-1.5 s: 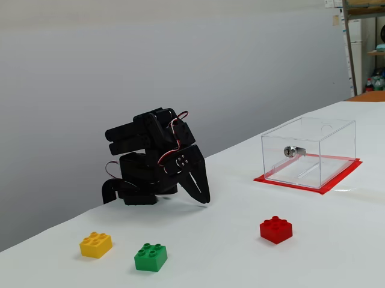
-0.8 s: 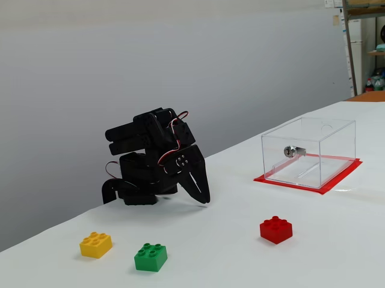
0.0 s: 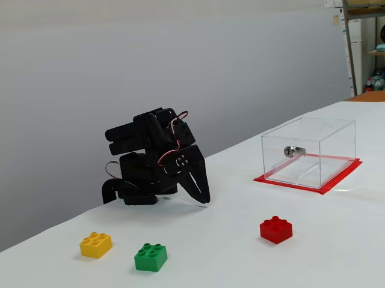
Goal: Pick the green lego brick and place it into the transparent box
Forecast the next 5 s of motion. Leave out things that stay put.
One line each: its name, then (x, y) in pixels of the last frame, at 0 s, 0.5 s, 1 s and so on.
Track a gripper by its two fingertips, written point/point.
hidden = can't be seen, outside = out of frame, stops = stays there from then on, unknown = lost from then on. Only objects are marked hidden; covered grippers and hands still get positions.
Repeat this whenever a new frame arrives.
black robot gripper: (204, 203)/(209, 202) (204, 203)/(209, 202) (204, 203)/(209, 202) (202, 195)/(207, 193) (200, 184)/(204, 183) (192, 188)/(197, 187) (183, 195)/(188, 194) (174, 201)/(180, 201) (167, 211)/(174, 211) (152, 227)/(172, 227) (134, 244)/(172, 245)

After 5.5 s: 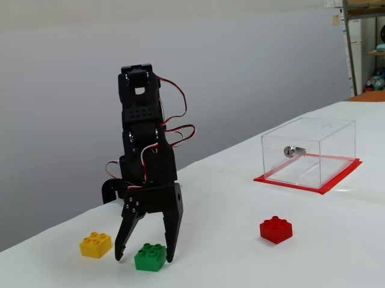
green lego brick: (150, 257) (150, 257) (152, 257) (172, 211) (192, 164) (216, 123) (252, 104) (277, 92) (295, 102) (306, 109) (316, 143)
black robot gripper: (118, 260)/(170, 262) (132, 265)/(170, 262) (139, 265)/(167, 262) (160, 219)/(186, 213) (182, 172)/(205, 164) (208, 131)/(227, 121) (253, 109)/(260, 102) (283, 96)/(282, 91) (302, 106)/(298, 102) (312, 106)/(307, 102) (313, 108)/(305, 105)

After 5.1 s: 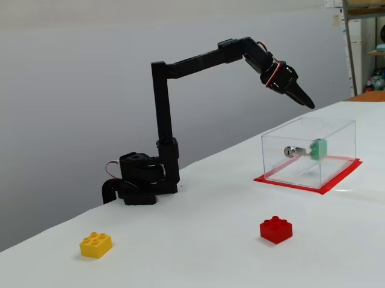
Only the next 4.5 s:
green lego brick: (318, 149) (317, 155) (316, 159) stops
black robot gripper: (313, 108)/(304, 105) (310, 107)/(304, 105) (304, 102)/(302, 101) (297, 93)/(296, 92) (261, 110)/(262, 109) (233, 134)/(237, 133) (226, 156)/(230, 155) (224, 177)/(229, 176) (214, 195)/(219, 194) (206, 202)/(210, 201)

